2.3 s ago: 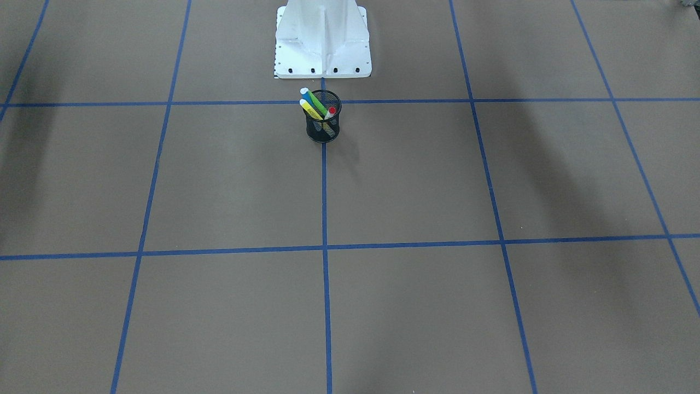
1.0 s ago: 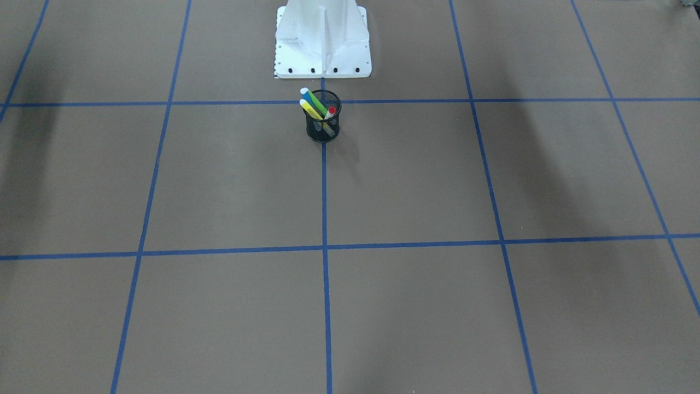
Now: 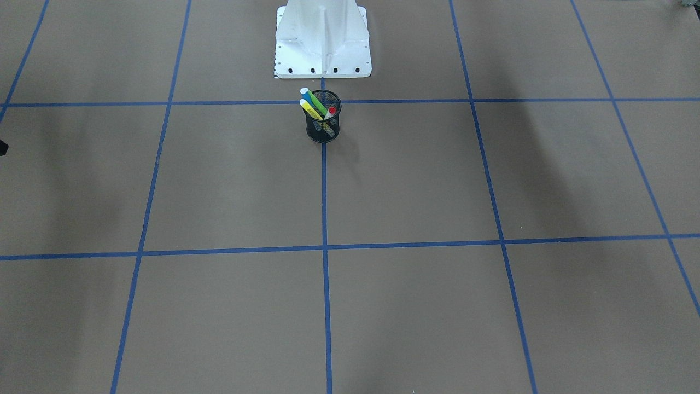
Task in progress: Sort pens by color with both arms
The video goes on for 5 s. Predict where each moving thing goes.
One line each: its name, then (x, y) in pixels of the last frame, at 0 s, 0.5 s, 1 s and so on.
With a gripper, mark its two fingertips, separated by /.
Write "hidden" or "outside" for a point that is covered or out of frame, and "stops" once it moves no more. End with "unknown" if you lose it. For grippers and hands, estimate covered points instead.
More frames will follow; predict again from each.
robot's right gripper: (3, 153)/outside (139, 143)/(96, 146) (266, 114)/(227, 109) (304, 88)/(269, 82) (309, 86)/(277, 81) (316, 89)/(292, 87) (310, 91)/(297, 90) (310, 91)/(298, 90) (312, 92)/(300, 91) (313, 96)/(301, 95) (308, 100)/(297, 99)

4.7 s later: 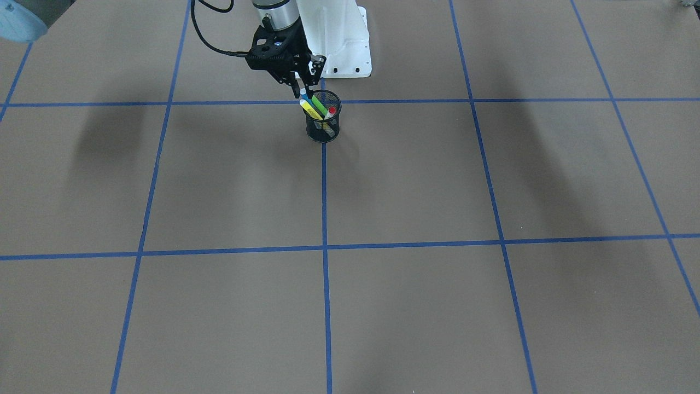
blue highlighter pen: (317, 113) (317, 113) (317, 113) (316, 110) (314, 108) (313, 105) (308, 111) (304, 117) (298, 142) (290, 206) (281, 270)
robot's right gripper: (311, 97)/(300, 97) (309, 100)/(297, 99) (310, 98)/(298, 98) (309, 98)/(299, 98) (309, 97)/(302, 96) (306, 91)/(299, 91) (298, 75)/(291, 75) (295, 73)/(288, 73) (295, 131)/(287, 131) (290, 198)/(282, 197) (282, 259)/(274, 257)

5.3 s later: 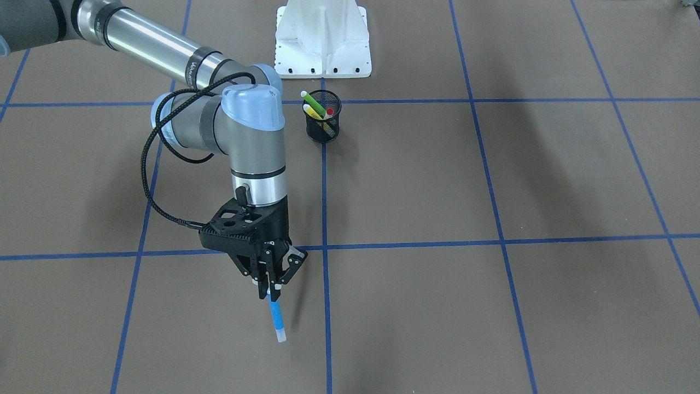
blue highlighter pen: (276, 313) (285, 313) (295, 313) (305, 314) stops
robot's left gripper: outside outside outside outside outside outside outside/(674, 201) (625, 210)/(579, 204) (516, 190)/(472, 191) (425, 166)/(385, 173) (380, 133)/(342, 144)
robot's right gripper: (275, 299)/(266, 297) (276, 310)/(267, 309) (292, 293)/(268, 289) (304, 274)/(259, 270) (262, 272)/(216, 271) (203, 280)/(150, 282) (100, 279)/(44, 289) (1, 257)/outside outside (26, 222)/outside (32, 221)/outside

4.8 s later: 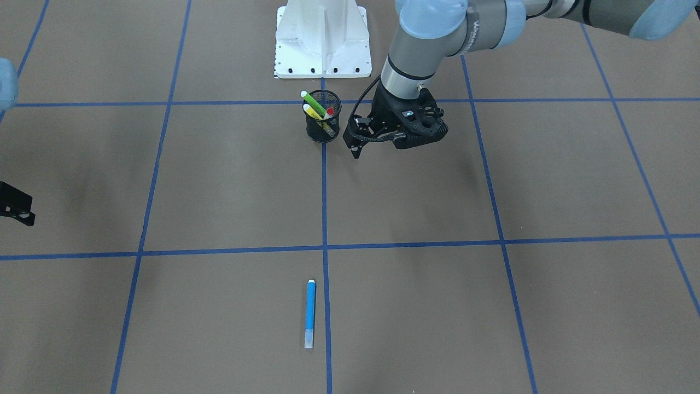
red and white marker: (323, 121) (323, 121) (323, 121) (323, 121) (323, 121) (323, 121) (324, 118) (326, 113) (328, 110) (345, 129) (361, 153)
robot's left gripper: (395, 148)/(357, 157) (364, 120)/(327, 131) (350, 118)/(316, 128) (342, 117)/(321, 123) (338, 115)/(322, 119) (336, 112)/(322, 116) (332, 111)/(324, 113) (331, 106)/(323, 108) (342, 95)/(334, 96) (361, 113)/(352, 114) (371, 136)/(362, 136)

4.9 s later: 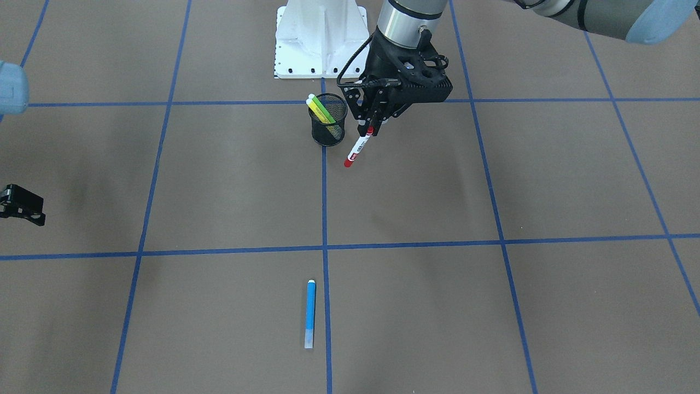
red and white marker: (360, 146) (367, 196) (373, 246) (376, 288) (365, 310) (354, 333) (344, 346) (339, 334) (339, 329) stops
robot's left gripper: (371, 134)/(362, 135) (377, 161)/(368, 161) (377, 222)/(368, 222) (389, 278)/(379, 278) (373, 319)/(364, 320) (363, 340)/(353, 341) (351, 329)/(342, 330) (351, 319)/(340, 320) (364, 312)/(326, 312) (410, 292)/(363, 288) (471, 228)/(425, 226)
robot's right gripper: (42, 221)/outside (42, 221)/outside (43, 221)/outside (43, 221)/outside (43, 221)/outside (43, 222)/outside (43, 222)/outside (43, 222)/outside (44, 223)/outside (50, 220)/outside (93, 205)/(41, 210)

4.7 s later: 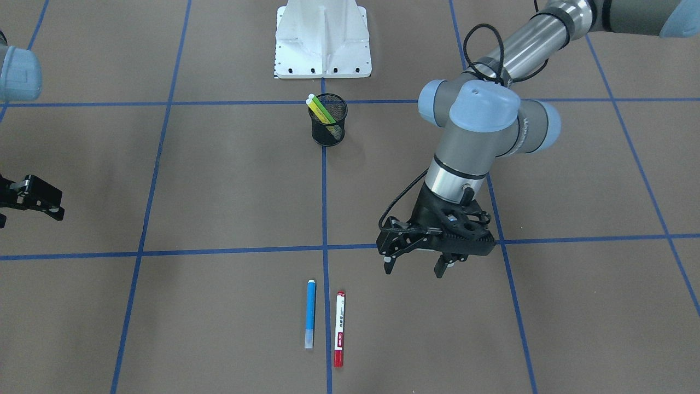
robot's left gripper: (432, 277)/(386, 273) (486, 208)/(439, 205) (550, 164)/(502, 159) (644, 141)/(596, 133) (672, 119)/(628, 113) (670, 105)/(629, 99) stops
robot's right gripper: (60, 216)/(6, 223) (105, 200)/(54, 205) (161, 170)/(113, 173) (221, 131)/(179, 129) (272, 104)/(236, 98) (307, 85)/(275, 79) (335, 79)/(304, 77) (337, 89)/(315, 89) (334, 94)/(314, 92) (330, 97)/(314, 96) (326, 100)/(308, 98)

